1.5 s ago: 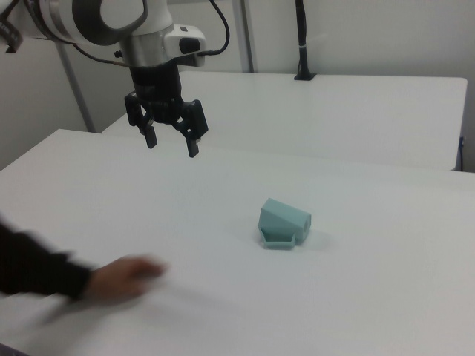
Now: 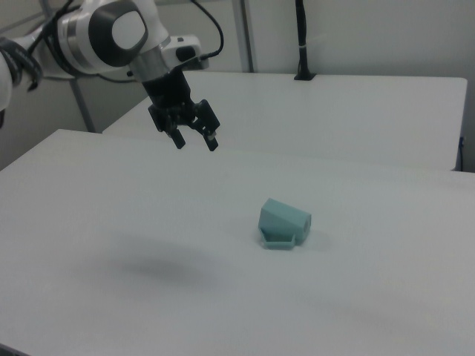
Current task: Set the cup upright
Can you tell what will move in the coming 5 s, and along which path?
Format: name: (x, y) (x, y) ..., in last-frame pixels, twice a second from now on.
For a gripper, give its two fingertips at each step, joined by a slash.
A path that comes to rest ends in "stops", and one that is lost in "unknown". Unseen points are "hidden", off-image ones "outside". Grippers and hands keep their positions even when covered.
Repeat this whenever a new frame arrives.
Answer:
teal mug: (284, 223) (284, 223) (284, 223) (284, 223) (284, 223) (284, 223) (284, 222) (284, 221) (252, 213) (217, 205) (197, 203)
gripper: (213, 146)/(184, 145) (220, 145)/(202, 160) (235, 156)/(221, 176) (253, 182)/(239, 202) (268, 193)/(255, 214) (280, 196)/(269, 216) (281, 206)/(278, 212) (282, 205)/(281, 208) (270, 173)/(269, 175) (232, 188)/(229, 188) (204, 208)/(202, 207)

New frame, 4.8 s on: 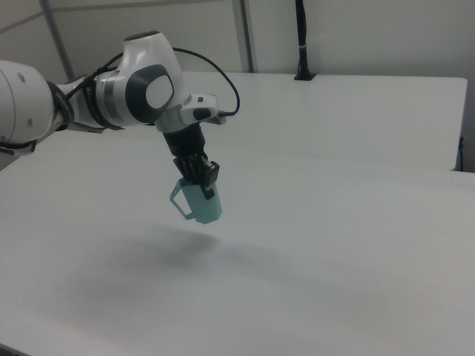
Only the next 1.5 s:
teal mug: (200, 200) (195, 207) (191, 213) (186, 220)
gripper: (211, 195)/(209, 194) (203, 217)/(201, 216) (200, 221)/(194, 217) (207, 209)/(184, 195)

